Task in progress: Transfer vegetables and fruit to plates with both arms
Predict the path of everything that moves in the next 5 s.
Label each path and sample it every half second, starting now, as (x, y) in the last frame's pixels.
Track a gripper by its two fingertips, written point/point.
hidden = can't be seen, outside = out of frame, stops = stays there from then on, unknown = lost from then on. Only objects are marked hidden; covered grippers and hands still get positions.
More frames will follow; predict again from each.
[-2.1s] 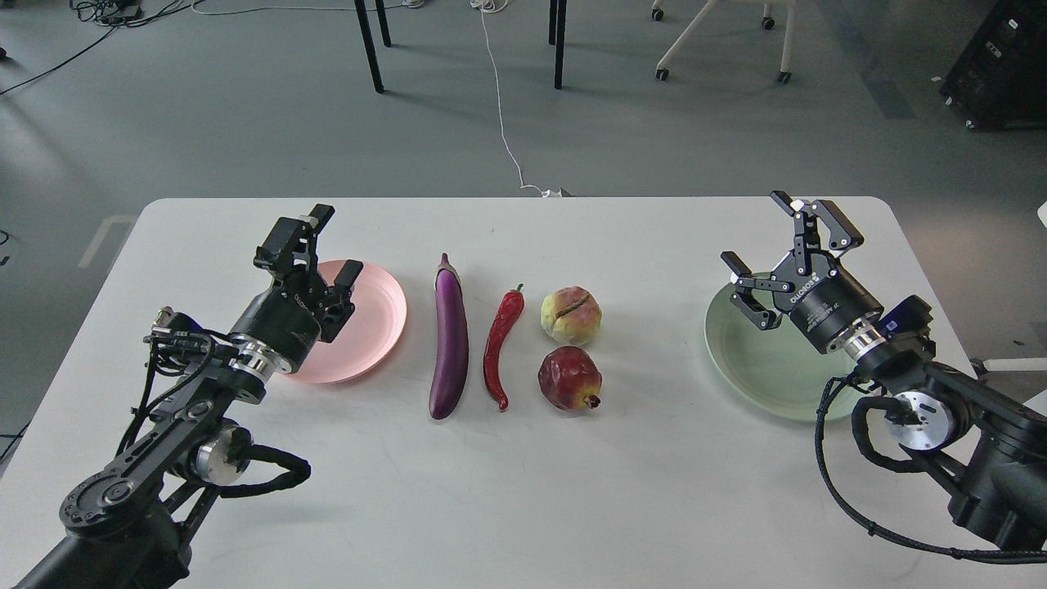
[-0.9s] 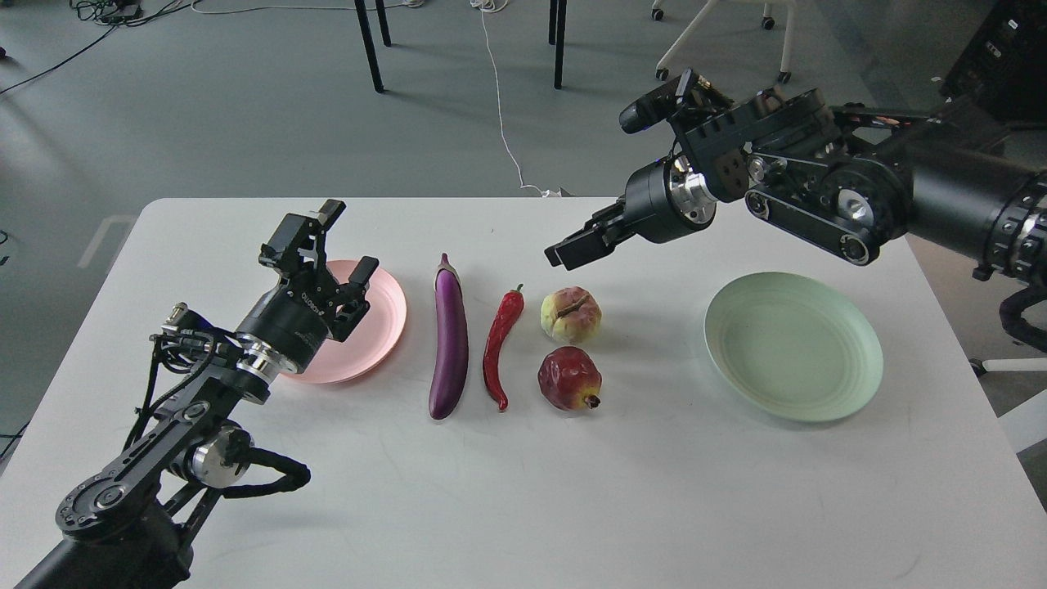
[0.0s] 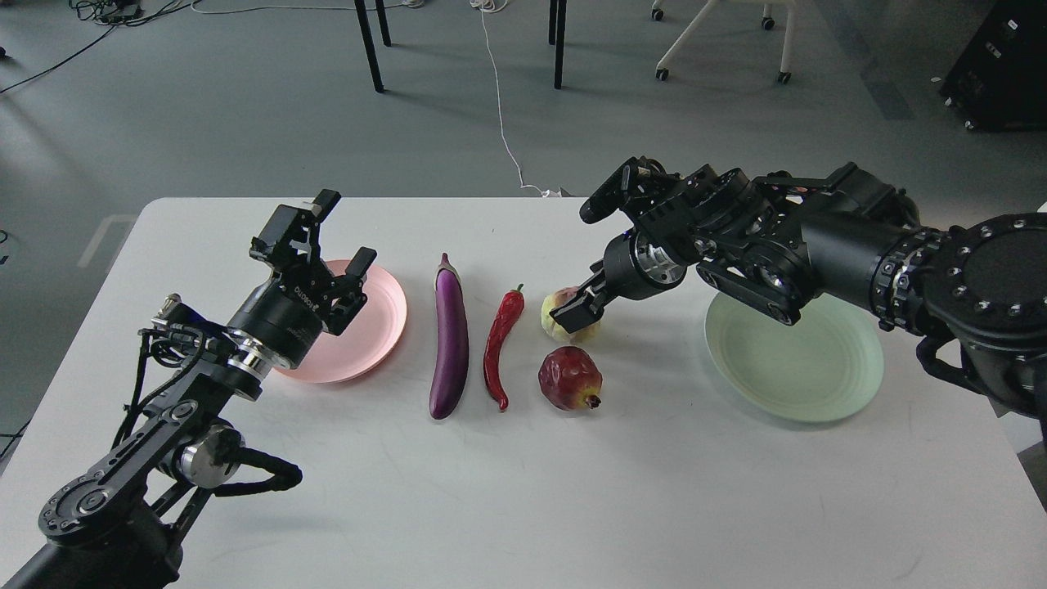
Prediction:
yellow-pink peach: (571, 316) (576, 316) (581, 314) (655, 233) (802, 272) (815, 304) (818, 311) hidden hidden (813, 313) (813, 313)
dark red pomegranate: (569, 378) (569, 378) (569, 378) (569, 378) (569, 378) (569, 378) (569, 378) (569, 378) (569, 378) (570, 379) (588, 363)
robot's left gripper: (338, 197)/(376, 251) (336, 199)/(373, 253) (332, 203)/(370, 256) (330, 204)/(368, 258) (338, 206)/(377, 259) (337, 204)/(376, 258) (335, 202)/(374, 256) (335, 202)/(374, 256) (327, 207)/(365, 261) (316, 215)/(356, 268) (314, 215)/(355, 268)
robot's right gripper: (557, 319)/(595, 278) (560, 323)/(597, 284) (566, 318)/(582, 301) (588, 242)/(603, 227) (817, 268)/(836, 255) (793, 316)/(834, 287) (738, 256)/(782, 219) (560, 348)/(590, 297) (546, 393)/(573, 342) (535, 404)/(561, 357) (550, 387)/(561, 365)

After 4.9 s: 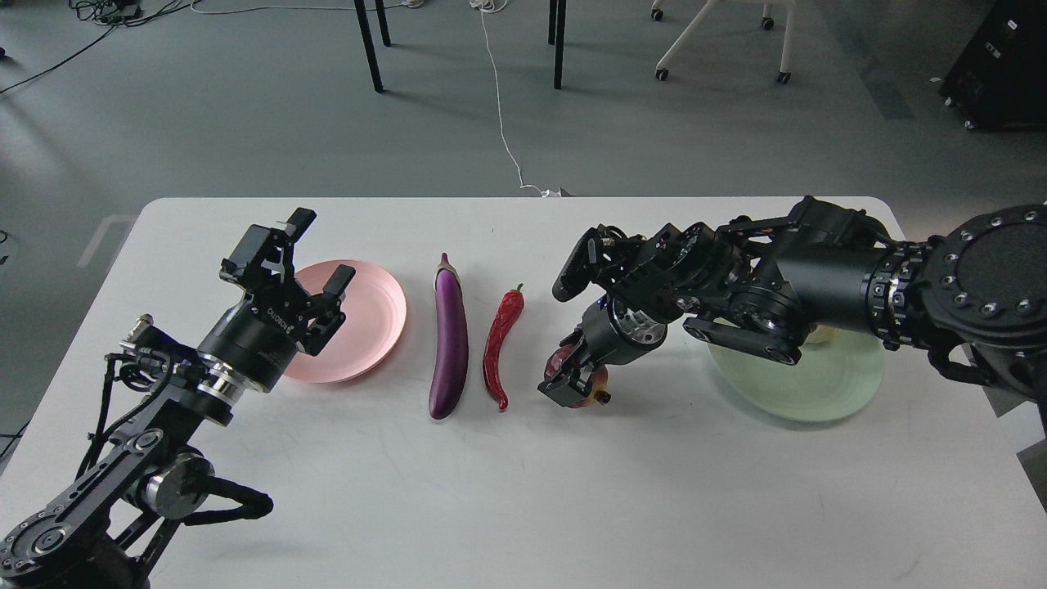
dark red pomegranate: (576, 376) (682, 262) (741, 322) (743, 338) stops
red chili pepper: (499, 345) (499, 345) (499, 345) (499, 345) (499, 345) (499, 345) (499, 345) (499, 345) (506, 333) (516, 318) (536, 281)
robot's left gripper: (315, 215)/(355, 268) (311, 213)/(353, 266) (316, 212)/(357, 266) (310, 208)/(351, 262) (380, 210)/(392, 256) (521, 289)/(478, 270) (537, 316)/(496, 278) (528, 328)/(489, 291) (510, 321)/(502, 314) (524, 307)/(520, 304) (542, 250)/(538, 248)
robot's right gripper: (550, 390)/(562, 369) (634, 271)/(648, 250) (734, 348)/(769, 307) (728, 274)/(772, 242) (830, 119)/(805, 185) (914, 158)/(852, 215) (920, 163)/(859, 219) (923, 163)/(862, 220) (929, 162)/(867, 219) (933, 163)/(871, 219) (939, 163)/(877, 220)

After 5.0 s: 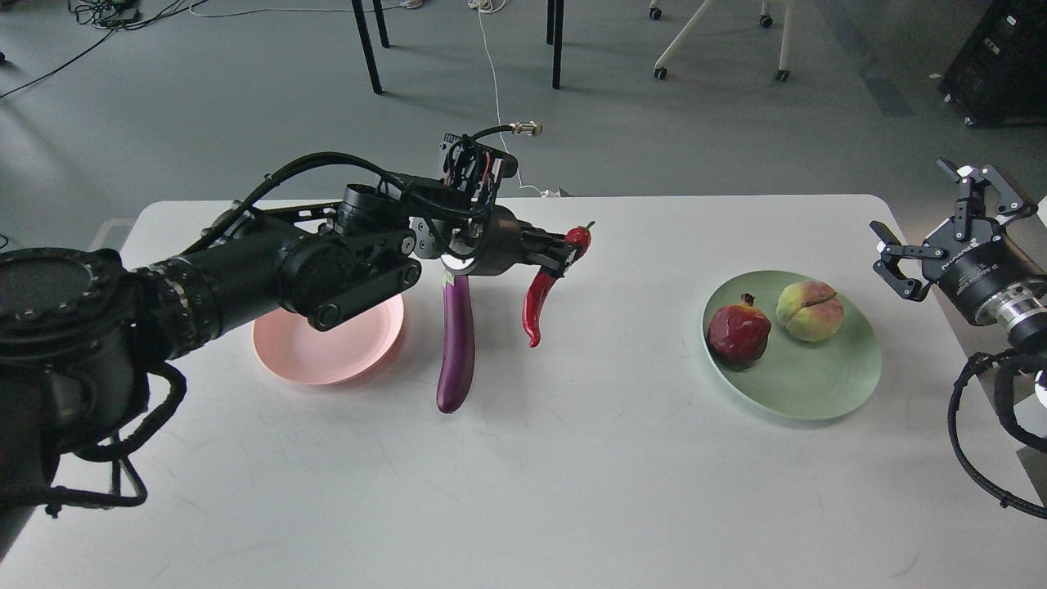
red chili pepper: (548, 280) (305, 314) (304, 322) stops
purple eggplant: (456, 334) (453, 337) (445, 339) (445, 339) (445, 339) (445, 339) (445, 339) (472, 323) (362, 285) (347, 315) (335, 327)
robot's left gripper: (554, 253)/(550, 251) (329, 286)/(319, 284) (331, 297)/(285, 284) (453, 267)/(410, 242) (463, 338)/(419, 311) (463, 348)/(418, 324) (463, 361)/(434, 345) (464, 353)/(461, 351) (381, 294)/(377, 294) (341, 333)/(286, 335) (371, 200)/(330, 226)
robot's right gripper: (939, 163)/(877, 220) (927, 172)/(868, 229) (924, 179)/(864, 235) (927, 177)/(867, 233) (942, 175)/(881, 232) (945, 180)/(884, 237) (944, 182)/(884, 238) (944, 185)/(884, 241) (936, 187)/(877, 244) (930, 189)/(873, 245) (928, 183)/(871, 240)

